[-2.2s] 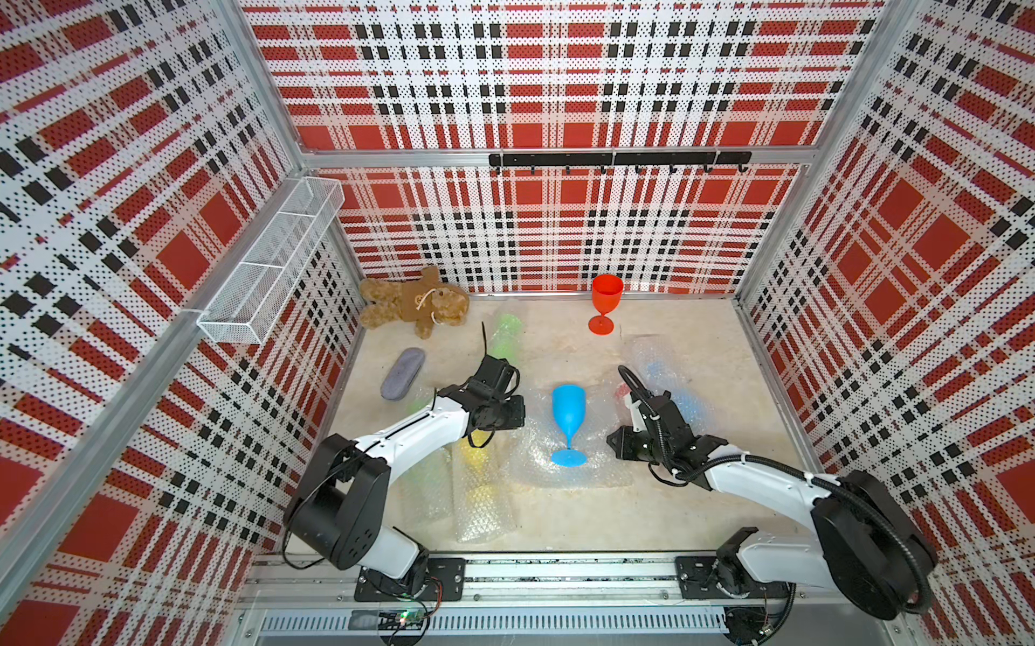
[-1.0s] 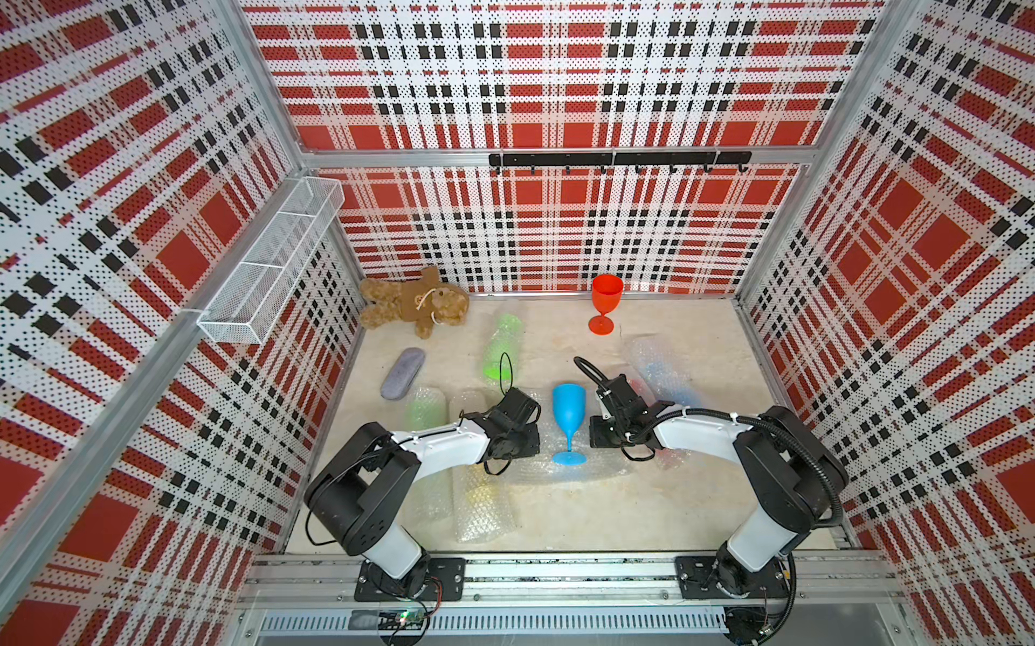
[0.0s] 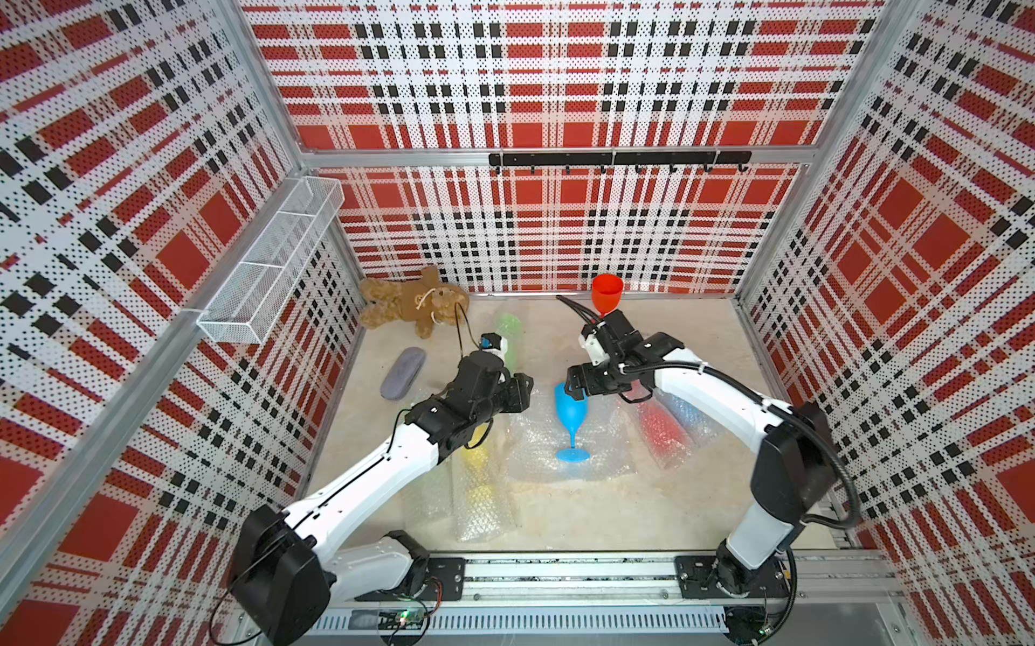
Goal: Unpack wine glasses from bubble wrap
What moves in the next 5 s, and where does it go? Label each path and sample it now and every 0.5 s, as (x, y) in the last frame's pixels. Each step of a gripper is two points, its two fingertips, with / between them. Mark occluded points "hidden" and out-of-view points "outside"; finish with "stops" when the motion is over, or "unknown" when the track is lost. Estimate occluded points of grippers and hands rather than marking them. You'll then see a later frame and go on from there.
blue wine glass: (571, 418) (573, 420) (573, 413) (567, 368) (561, 323) (563, 317) (565, 310) stops
robot's left gripper: (512, 384)/(534, 383) (509, 392)/(531, 393) (508, 391)/(529, 392) (504, 390)/(524, 390) (504, 393)/(524, 393) (504, 394)/(524, 394) (503, 394)/(524, 394) (504, 396)/(524, 396) (503, 395)/(523, 395) (499, 394)/(520, 393) (475, 384)/(502, 379)
robot's right gripper: (566, 391)/(599, 386) (553, 402)/(589, 396) (553, 402)/(581, 399) (557, 329)/(583, 324) (548, 311)/(569, 299) (548, 284)/(569, 273) (553, 292)/(575, 283) (553, 292)/(580, 282) (552, 293)/(583, 282) (556, 268)/(590, 256) (559, 278)/(607, 266)

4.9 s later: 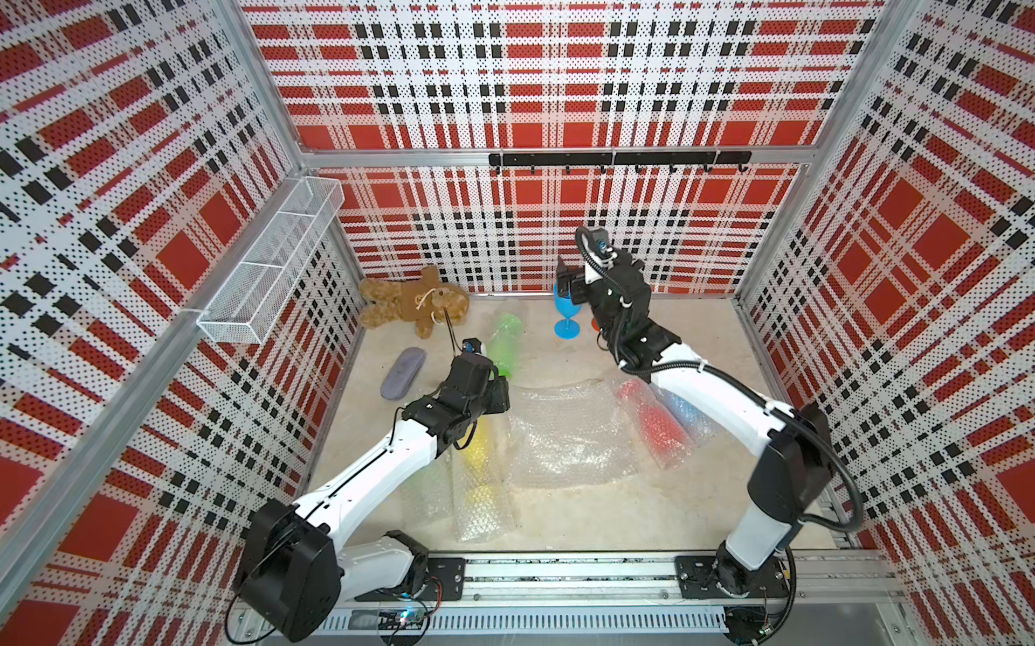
yellow wine glass: (477, 457) (477, 457) (475, 459) (473, 463) (475, 464) (476, 450) (496, 430) (542, 414) (579, 403) (578, 410) (578, 419)
clear bubble wrap sheet: (480, 470) (480, 470) (479, 471) (477, 474) (478, 474) (479, 460) (497, 442) (543, 428) (579, 417) (579, 422) (580, 430)
robot's left gripper: (481, 388)/(506, 386) (459, 379)/(490, 370) (458, 412)/(491, 401) (443, 435)/(484, 421) (445, 449)/(484, 434) (452, 434)/(481, 423) (449, 385)/(480, 373) (526, 368)/(544, 359) (575, 378)/(586, 372) (572, 384)/(582, 377) (569, 394)/(579, 386)
robot's right gripper: (562, 258)/(609, 247) (575, 344)/(613, 334) (577, 395)/(611, 386) (575, 405)/(607, 397) (571, 406)/(603, 399) (574, 403)/(607, 396) (581, 392)/(614, 385) (600, 385)/(633, 378) (604, 399)/(622, 394) (597, 398)/(604, 397) (596, 405)/(600, 404)

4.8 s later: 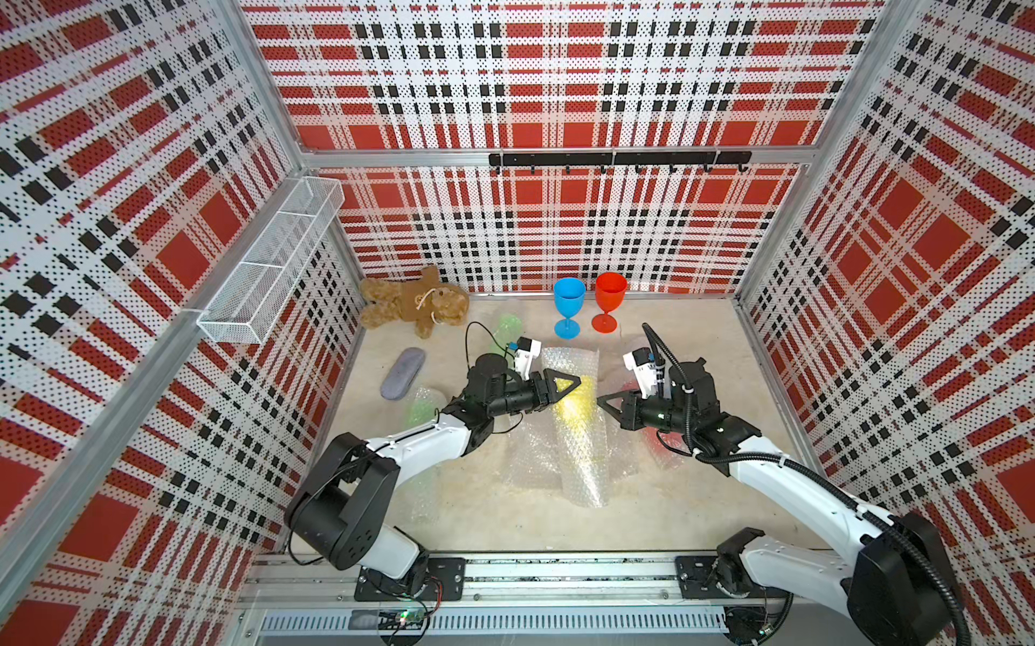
yellow wine glass: (577, 415) (579, 425) (559, 417) (556, 422) (556, 414) (558, 415) (561, 419) (558, 428) stops
robot's left gripper: (570, 389)/(580, 382) (568, 401)/(580, 389) (536, 393)/(555, 377) (536, 397)/(554, 385) (539, 386)/(549, 376) (541, 387)/(551, 377) (544, 389)/(554, 380) (544, 390)/(560, 376) (522, 381)/(544, 367) (549, 393)/(575, 392) (544, 410)/(571, 415)
robot's right gripper: (599, 401)/(600, 401) (596, 409)/(597, 409) (590, 405)/(591, 405) (586, 407)/(593, 407) (580, 411)/(593, 408) (576, 410)/(588, 406) (580, 404)/(588, 402) (577, 410)/(578, 409) stops

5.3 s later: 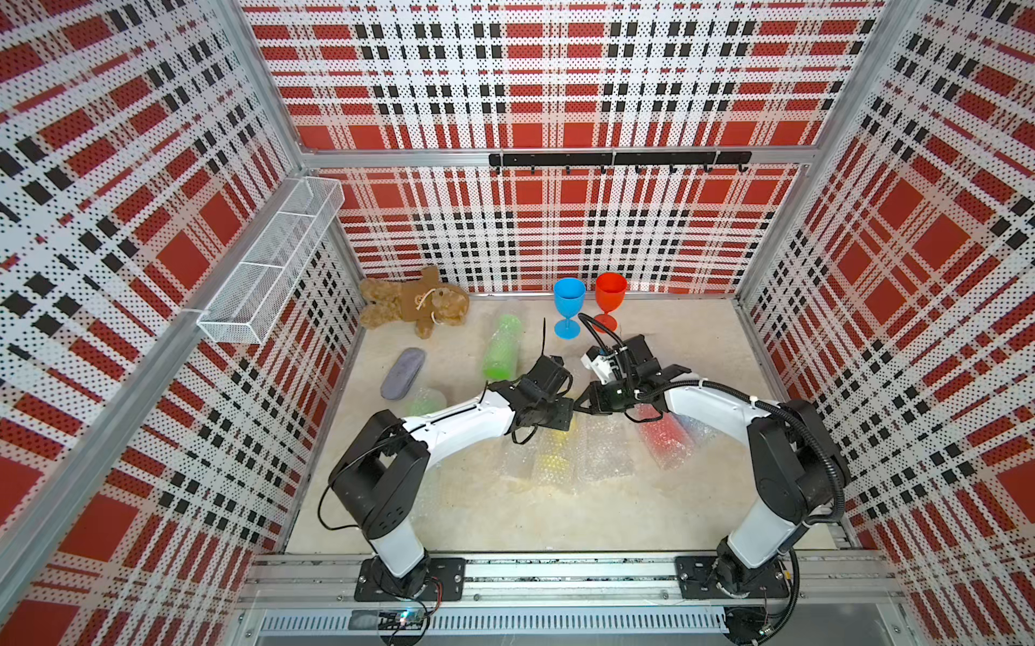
robot's left gripper: (550, 412)/(571, 416) (561, 409)/(563, 409) (553, 413)/(554, 413) (538, 419)/(539, 419) (535, 407)/(536, 406) (534, 416)/(535, 415) (511, 419)/(530, 409) (492, 394)/(514, 387) (482, 392)/(505, 387) (471, 381)/(494, 374) (463, 377)/(487, 370)
robot's right gripper: (573, 408)/(574, 408) (575, 404)/(576, 404) (582, 405)/(583, 405) (597, 406)/(598, 406) (596, 394)/(598, 394) (605, 391)/(606, 391) (605, 389)/(617, 389) (591, 390)/(592, 390) (576, 413)/(577, 413) (506, 411)/(507, 411) (500, 400)/(518, 395)

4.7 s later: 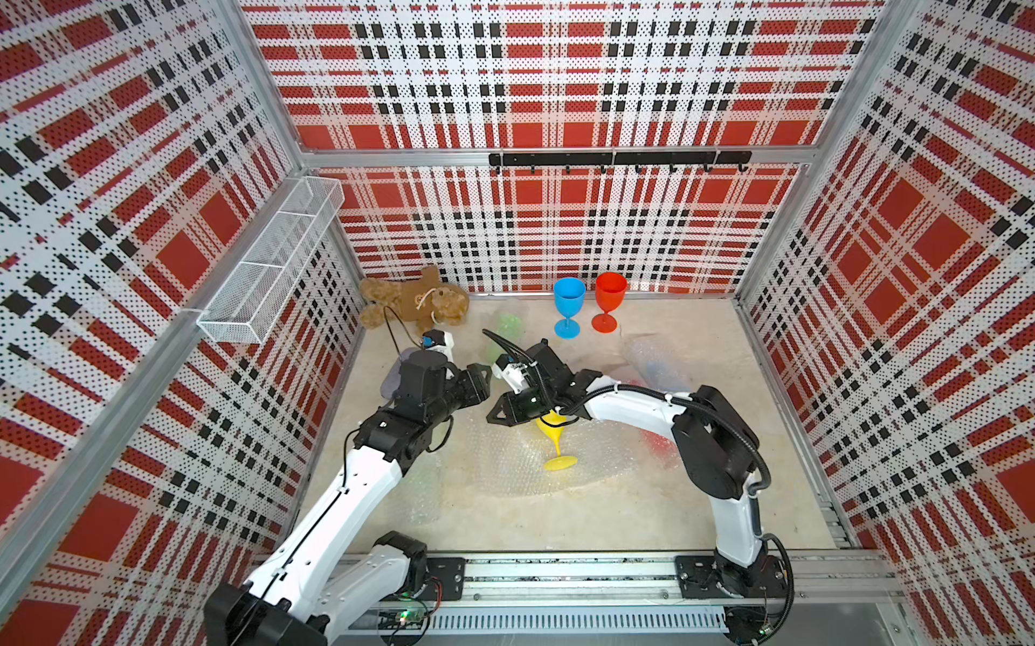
yellow wine glass: (555, 428) (557, 427) (558, 426) (564, 423) (566, 392) (557, 375) stops
robot's left gripper: (466, 377)/(490, 370) (467, 378)/(490, 372) (486, 394)/(510, 391) (482, 389)/(503, 385) (481, 389)/(504, 384) (516, 391)/(540, 394) (542, 401)/(563, 409) (556, 402)/(562, 406) (553, 397)/(557, 399) (550, 401)/(554, 405) (533, 390)/(559, 406)
robot's right gripper: (488, 418)/(492, 417) (514, 384)/(548, 372) (536, 404)/(571, 394) (543, 414)/(572, 409) (543, 372)/(570, 367) (533, 350)/(553, 349) (533, 348)/(550, 346) (530, 353)/(547, 349) (528, 348)/(549, 341) (533, 357)/(550, 349) (536, 364)/(552, 358)

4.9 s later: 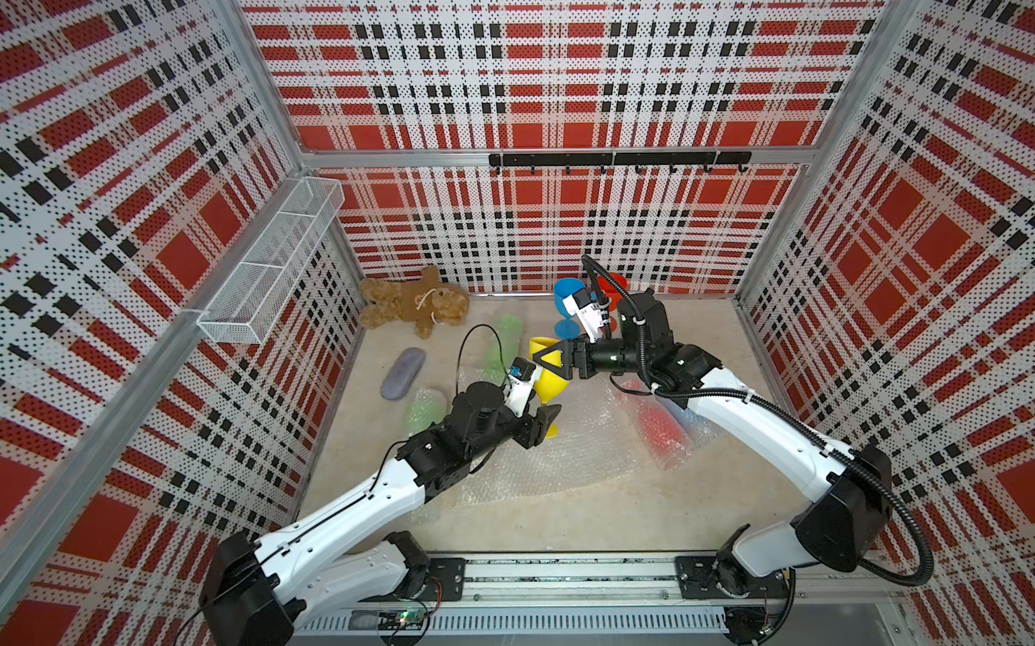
yellow wine glass: (548, 383) (579, 367) (609, 334) (640, 301) stops
robot's left gripper: (536, 393)/(560, 408) (504, 374)/(535, 386) (482, 370)/(514, 377) stops
robot's right gripper: (533, 360)/(549, 354) (568, 349)/(591, 340) (636, 311)/(667, 305) (647, 273)/(676, 269) (634, 289)/(659, 286) (630, 288)/(656, 284) (627, 285)/(654, 281) (624, 288)/(655, 284) (624, 287)/(657, 282) (635, 249)/(671, 245) (617, 295)/(660, 295)

